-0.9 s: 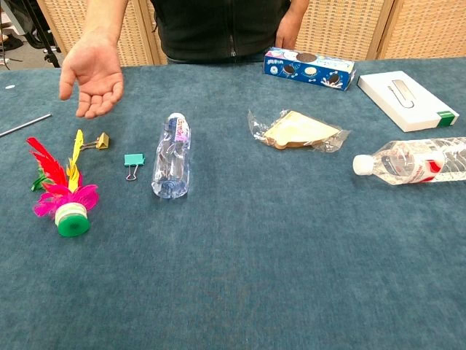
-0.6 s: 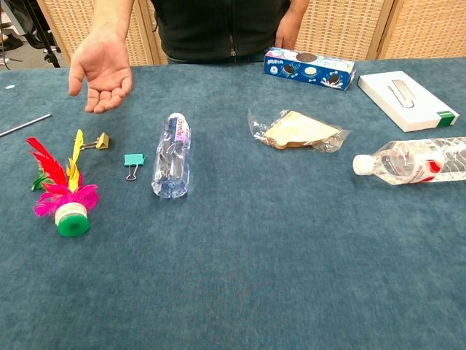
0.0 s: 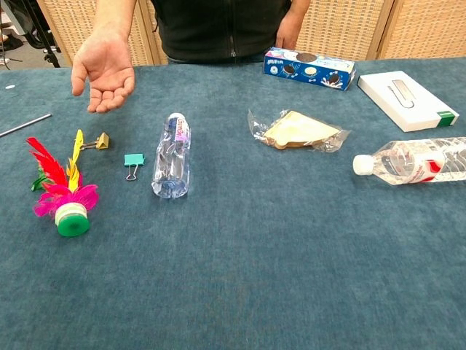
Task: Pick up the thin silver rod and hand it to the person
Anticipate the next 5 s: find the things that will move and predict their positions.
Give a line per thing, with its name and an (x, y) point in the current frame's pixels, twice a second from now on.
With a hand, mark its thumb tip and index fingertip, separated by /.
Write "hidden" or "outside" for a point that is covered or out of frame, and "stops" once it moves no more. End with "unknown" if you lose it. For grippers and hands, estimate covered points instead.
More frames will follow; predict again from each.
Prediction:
thin silver rod: (9, 131) (9, 131) (9, 131) (13, 133) (13, 136) (5, 107) (0, 40) (9, 50) (43, 82) (67, 81) (72, 90)
robot hand: outside outside (12, 128)/(15, 118) (15, 136)/(18, 128) (17, 140)/(20, 133) (9, 112)/(12, 107) outside (15, 69)/(18, 61) (48, 85)/(51, 79) (73, 85)/(74, 77) (90, 76)/(64, 24)
human hand on the left: (76, 94)/(91, 111) (76, 92)/(90, 109) (70, 91)/(84, 109) (72, 92)/(86, 110) (72, 91)/(86, 109) (72, 91)/(85, 108) (70, 91)/(84, 109) (65, 90)/(79, 108) (60, 86)/(71, 107) (57, 84)/(66, 107) (55, 89)/(64, 105)

